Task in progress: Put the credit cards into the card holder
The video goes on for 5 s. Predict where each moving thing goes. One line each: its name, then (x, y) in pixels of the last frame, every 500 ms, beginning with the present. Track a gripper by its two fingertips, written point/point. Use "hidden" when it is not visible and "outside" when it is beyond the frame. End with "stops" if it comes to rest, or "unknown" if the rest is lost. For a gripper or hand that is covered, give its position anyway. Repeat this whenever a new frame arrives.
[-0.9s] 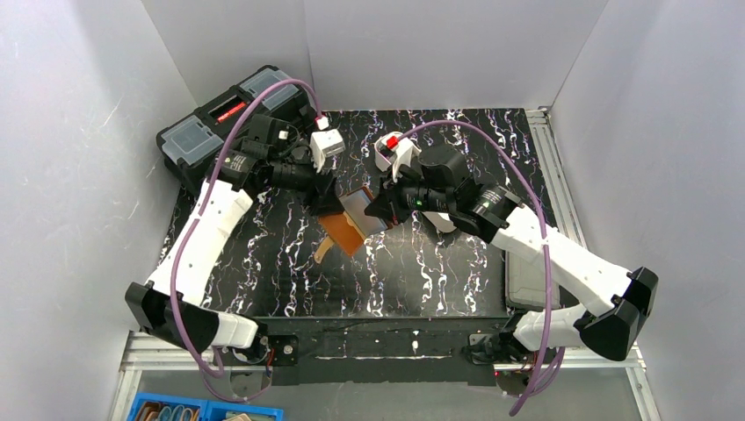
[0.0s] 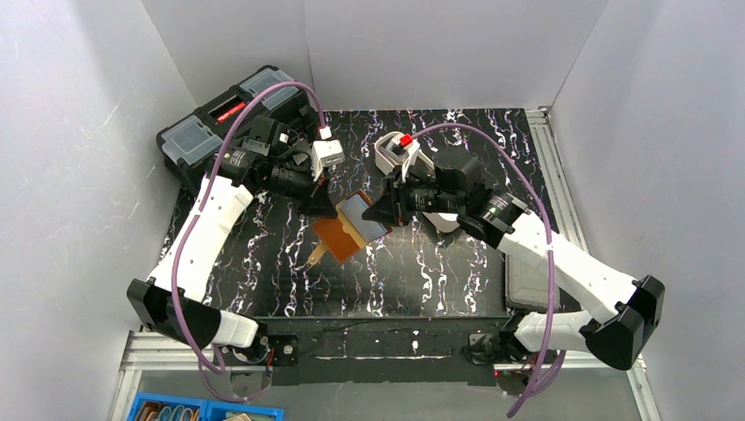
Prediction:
brown leather card holder: (349, 227) (347, 229) (345, 232) (343, 234) (342, 232) (344, 230) (348, 224) (351, 217) (358, 212) stops
robot's left gripper: (339, 213)/(339, 213) (337, 217)/(337, 217) (335, 214)/(335, 214) (335, 214)/(335, 214) (335, 212)/(335, 212) (336, 210)/(336, 210) (337, 177)/(346, 198) (350, 169)/(365, 195) (346, 173)/(360, 202) (341, 179)/(355, 206) (335, 196)/(339, 204)

